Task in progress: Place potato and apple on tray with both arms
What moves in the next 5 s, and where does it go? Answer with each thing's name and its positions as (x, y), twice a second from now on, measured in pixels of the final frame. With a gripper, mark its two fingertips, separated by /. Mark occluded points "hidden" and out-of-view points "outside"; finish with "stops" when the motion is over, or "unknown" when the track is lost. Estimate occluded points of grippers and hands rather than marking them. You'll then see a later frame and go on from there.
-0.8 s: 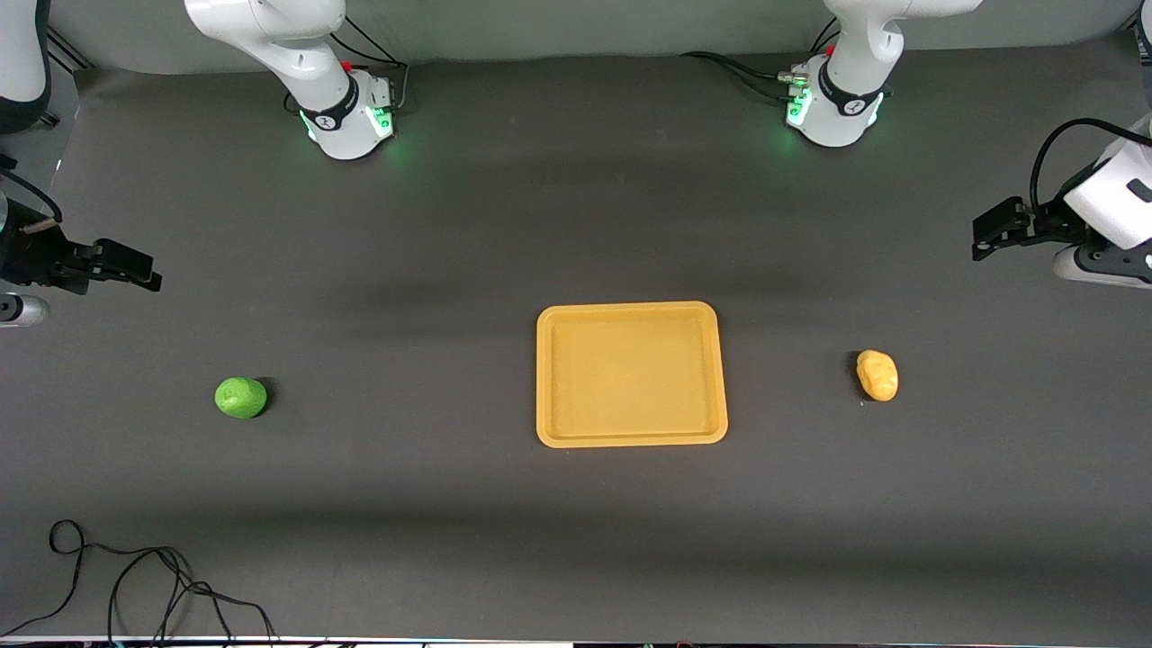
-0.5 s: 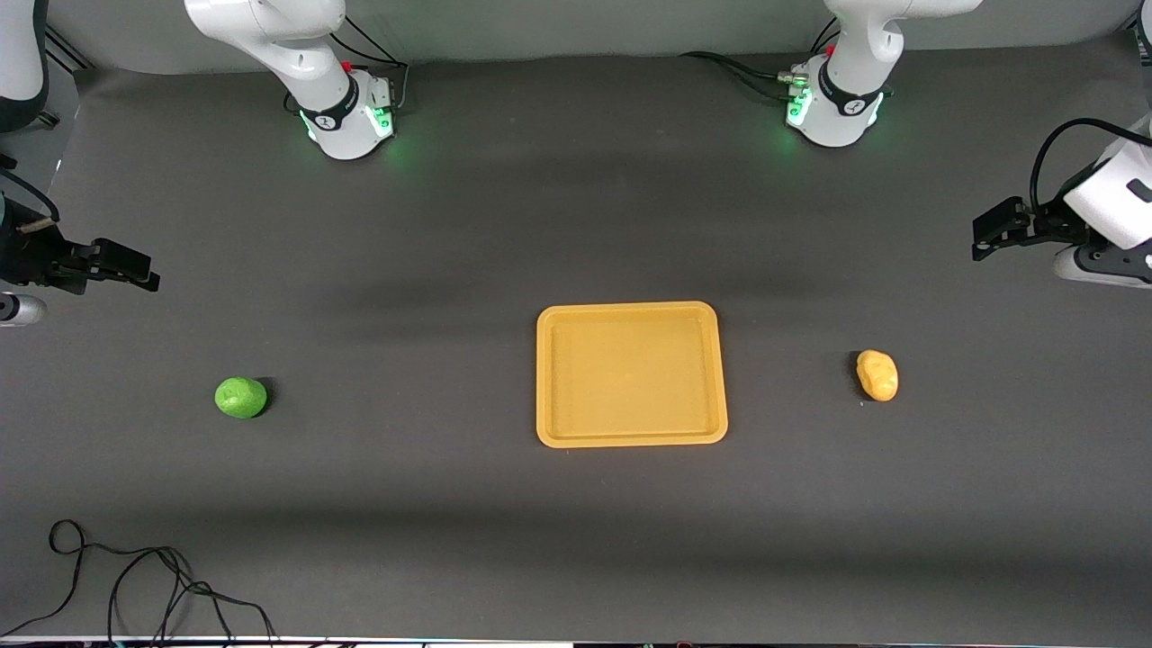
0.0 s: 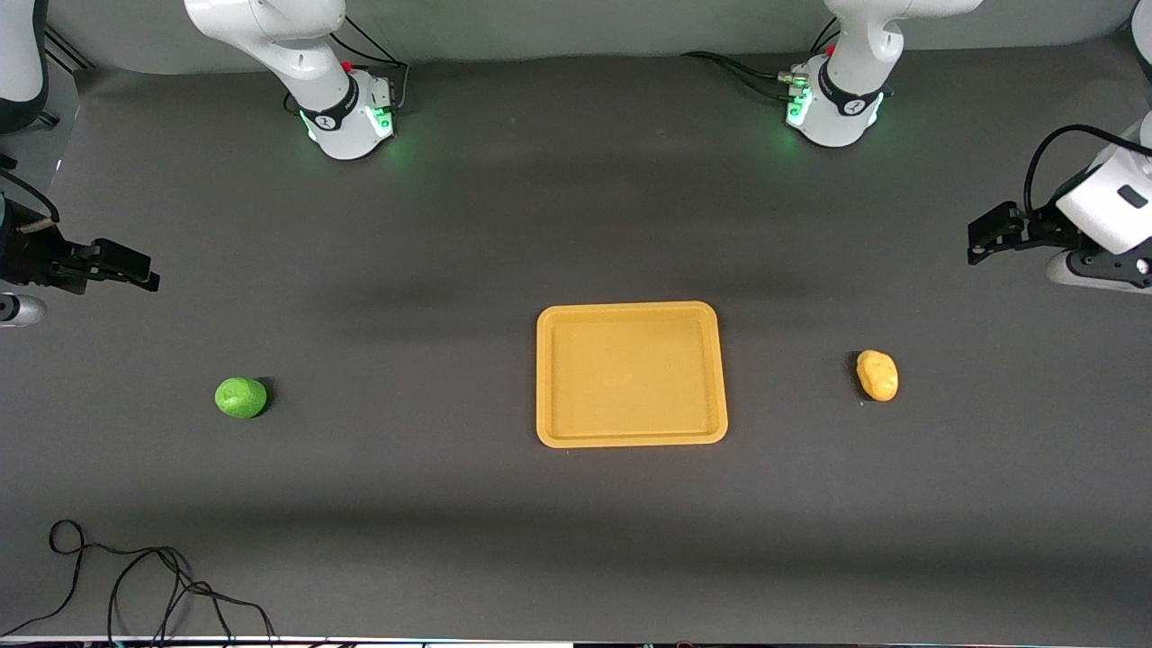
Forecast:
yellow potato: (877, 374) (877, 374) (877, 374) (877, 374) (878, 374) (884, 374) (854, 371) (747, 361) hidden hidden hidden
robot's left gripper: (974, 257)/(1050, 265) (945, 300)/(1014, 308) (923, 328)/(986, 336) (883, 357)/(934, 364) (865, 370)/(905, 374) (866, 368)/(902, 372) (872, 367)/(902, 370) (738, 358)/(770, 355) (679, 351)/(709, 347) (681, 363)/(713, 358) (681, 382)/(731, 373)
robot's right gripper: (87, 287)/(154, 285) (88, 287)/(154, 285) (87, 286)/(153, 285) (85, 287)/(150, 286) (83, 287)/(149, 286) (81, 287)/(147, 286) (80, 287)/(145, 286) (73, 290)/(138, 289) (41, 301)/(107, 296) (70, 328)/(130, 323) (137, 381)/(191, 378)

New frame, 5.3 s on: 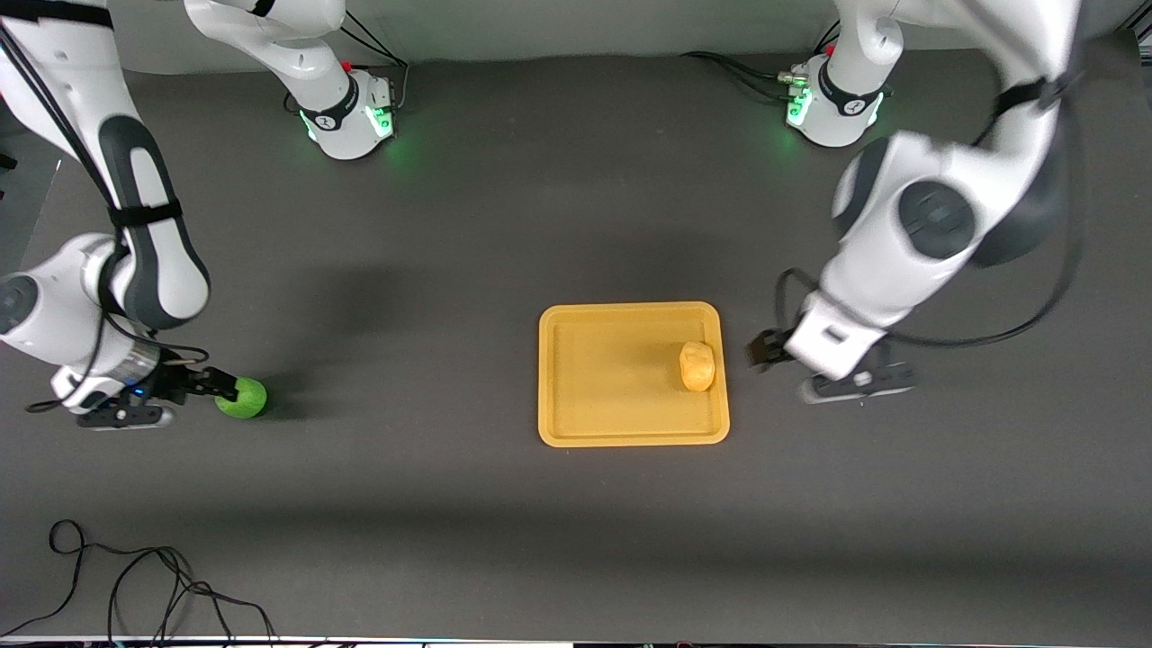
green apple: (239, 396) (238, 397) (227, 405) (186, 393) (338, 374) (520, 347) hidden hidden (628, 374) stops
robot's left gripper: (759, 367)/(818, 359) (883, 313)/(951, 312) (940, 296)/(1011, 298) (955, 284)/(1030, 290) stops
robot's right gripper: (184, 399)/(232, 396) (217, 401)/(261, 398) (214, 409)/(250, 407) (162, 398)/(206, 393) (317, 378)/(366, 376) (529, 347)/(576, 352) (598, 370)/(638, 373) (605, 376)/(643, 378) (605, 375)/(653, 376) (562, 355)/(618, 365) (396, 333)/(461, 348)

